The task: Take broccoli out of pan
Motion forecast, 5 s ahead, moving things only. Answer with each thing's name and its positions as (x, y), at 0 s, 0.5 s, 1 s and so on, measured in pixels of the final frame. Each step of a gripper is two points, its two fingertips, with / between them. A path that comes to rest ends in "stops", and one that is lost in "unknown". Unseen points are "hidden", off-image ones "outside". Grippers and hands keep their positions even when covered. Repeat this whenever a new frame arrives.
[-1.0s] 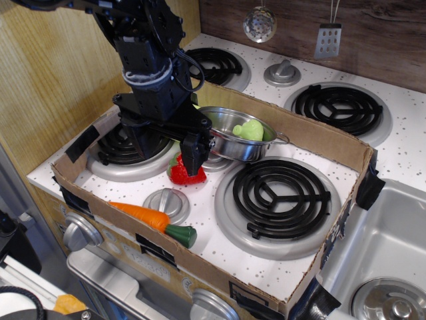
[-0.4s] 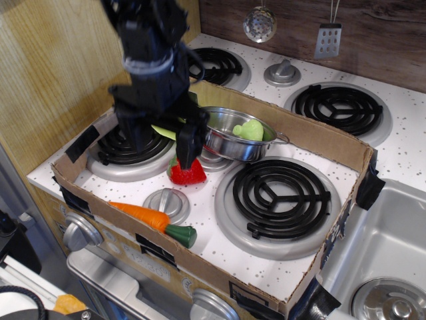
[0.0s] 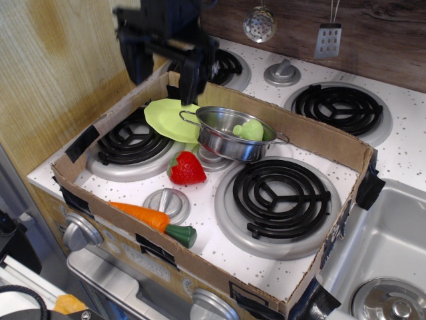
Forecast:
green toy broccoli: (250, 131) (250, 131) (250, 131) (250, 131) (250, 131) (250, 131) (250, 131) (245, 132) (243, 127) (225, 90) (213, 91)
black robot gripper: (138, 83)/(188, 103) (160, 75)/(204, 95) (182, 67)/(219, 87) (209, 77)/(244, 97) (216, 101)/(253, 121) (211, 116)/(247, 135) (214, 127)/(250, 144) (223, 135)/(241, 142) (222, 132)/(237, 138) (204, 98)/(223, 104) (194, 105)/(217, 110)

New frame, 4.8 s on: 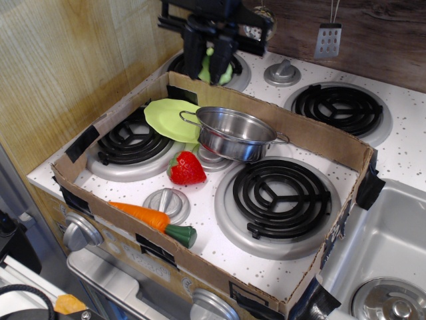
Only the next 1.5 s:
green toy broccoli: (215, 67) (216, 127) (236, 194) (261, 223)
black robot gripper: (193, 78)/(215, 83) (199, 147)/(223, 150) (221, 219)/(246, 219) (260, 249)/(283, 245)

